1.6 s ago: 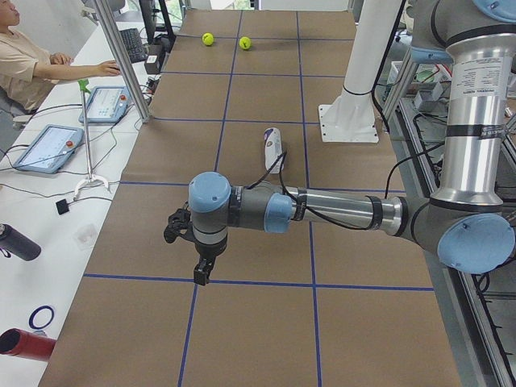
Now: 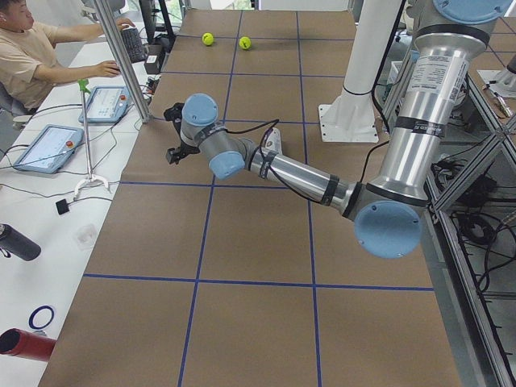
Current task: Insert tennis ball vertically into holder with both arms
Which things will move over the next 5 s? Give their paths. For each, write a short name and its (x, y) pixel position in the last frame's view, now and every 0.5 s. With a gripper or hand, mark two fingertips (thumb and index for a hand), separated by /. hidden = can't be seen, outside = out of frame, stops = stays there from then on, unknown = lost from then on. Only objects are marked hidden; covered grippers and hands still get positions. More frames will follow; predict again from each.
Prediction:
hand on the right: (125, 28)/(135, 26) (129, 34)/(138, 33) (130, 35)/(138, 34) (129, 35)/(138, 34) (128, 34)/(137, 32) (125, 34)/(135, 31) (123, 43)/(130, 41) (124, 45)/(131, 43) stops
robot's left gripper: (177, 163)/(200, 153) (198, 133)/(220, 127) (226, 123)/(246, 119) (238, 121)/(258, 118) (250, 126)/(269, 126) (256, 128)/(275, 129) (259, 129)/(277, 130) (263, 133)/(281, 134) (266, 138)/(284, 138) stops

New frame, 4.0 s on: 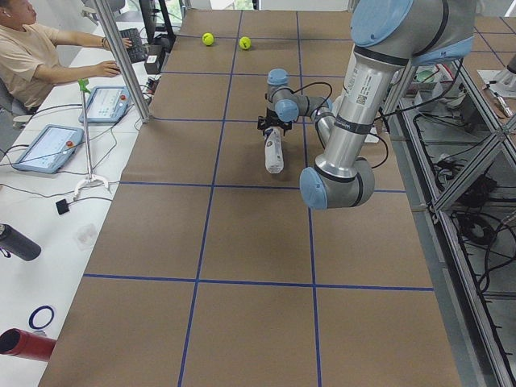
white tennis ball can: (273, 150) (274, 149) (276, 149) (276, 148) (275, 142) (274, 124) (271, 106) (267, 93) (258, 95) (250, 100) (241, 104)
hand on the right: (124, 47)/(131, 45) (124, 47)/(131, 45) (124, 47)/(131, 46) (124, 46)/(132, 46) (125, 44)/(133, 43) (126, 42)/(133, 41) (127, 39)/(135, 38) (130, 35)/(138, 34) stops
robot's left gripper: (266, 138)/(284, 138) (267, 140)/(285, 140) (268, 141)/(286, 141) (267, 140)/(285, 140) (268, 134)/(283, 134) (268, 112)/(283, 113) (260, 80)/(276, 79) (252, 66)/(268, 64) (238, 66)/(253, 62) (232, 75)/(247, 71) (231, 85)/(246, 81)
robot's right gripper: (256, 10)/(256, 4) (256, 11)/(257, 4) (256, 11)/(257, 4) (256, 11)/(257, 4) (256, 11)/(257, 4) (256, 10)/(256, 4) (255, 10)/(256, 3) (254, 10)/(255, 3) (251, 8)/(251, 1) (245, 5)/outside (243, 4)/outside

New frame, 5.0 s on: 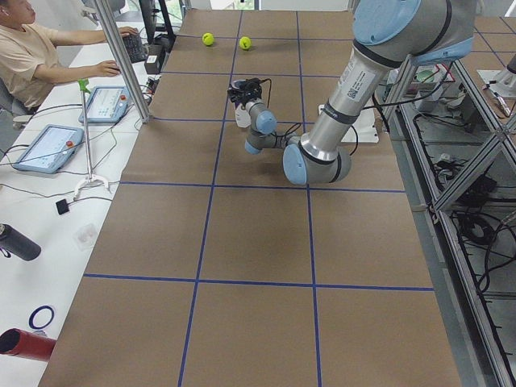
robot's right gripper: (243, 4)/outside (243, 4)/outside (242, 6)/(242, 0) (242, 6)/(243, 1) (243, 7)/(243, 1) (243, 7)/(243, 1) (243, 7)/(243, 1) (243, 11)/(244, 5) (246, 23)/(247, 17) (247, 33)/(248, 26) (246, 38)/(247, 31)

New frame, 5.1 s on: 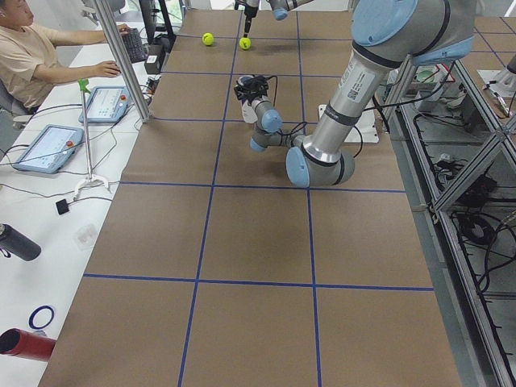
yellow tennis ball: (245, 43) (245, 43) (245, 43) (246, 44) (243, 42) (238, 35) (234, 30) (234, 35) (241, 47) (249, 60) (252, 66)
robot's right gripper: (245, 38)/(246, 32) (244, 42)/(245, 36) (244, 46)/(244, 40) (245, 48)/(245, 43) (242, 46)/(242, 42) (233, 34)/(235, 31) (226, 30)/(231, 29) (233, 43)/(239, 42) (241, 56)/(247, 54) (245, 65)/(251, 62) (246, 69)/(252, 65)

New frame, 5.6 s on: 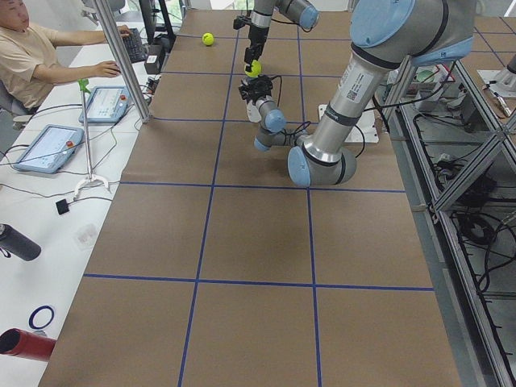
yellow tennis ball: (253, 69) (251, 78) (251, 79) (251, 78) (252, 78) (252, 82) (253, 91) (257, 105) (260, 119) stops
robot's right gripper: (247, 71)/(253, 67) (247, 72)/(254, 66) (247, 71)/(255, 65) (244, 67)/(251, 61) (242, 63)/(249, 57) (242, 63)/(249, 57) (241, 59)/(247, 52) (237, 53)/(243, 46) (234, 47)/(239, 41) (231, 43)/(236, 36) (230, 41)/(234, 34)

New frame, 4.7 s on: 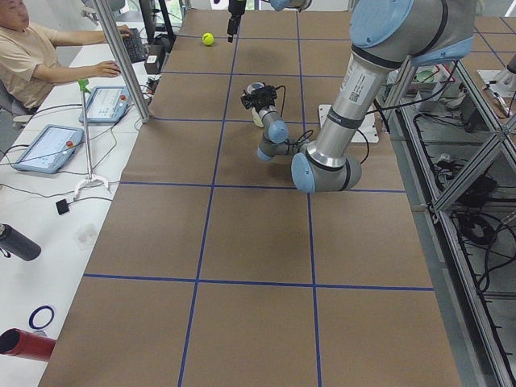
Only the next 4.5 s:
robot's right gripper: (230, 42)/(235, 35) (229, 41)/(234, 33) (227, 36)/(230, 28) (220, 30)/(222, 22) (213, 33)/(213, 25) (218, 37)/(218, 29) (217, 35)/(217, 28) (212, 34)/(212, 27) (209, 35)/(211, 28) (207, 40)/(209, 33)

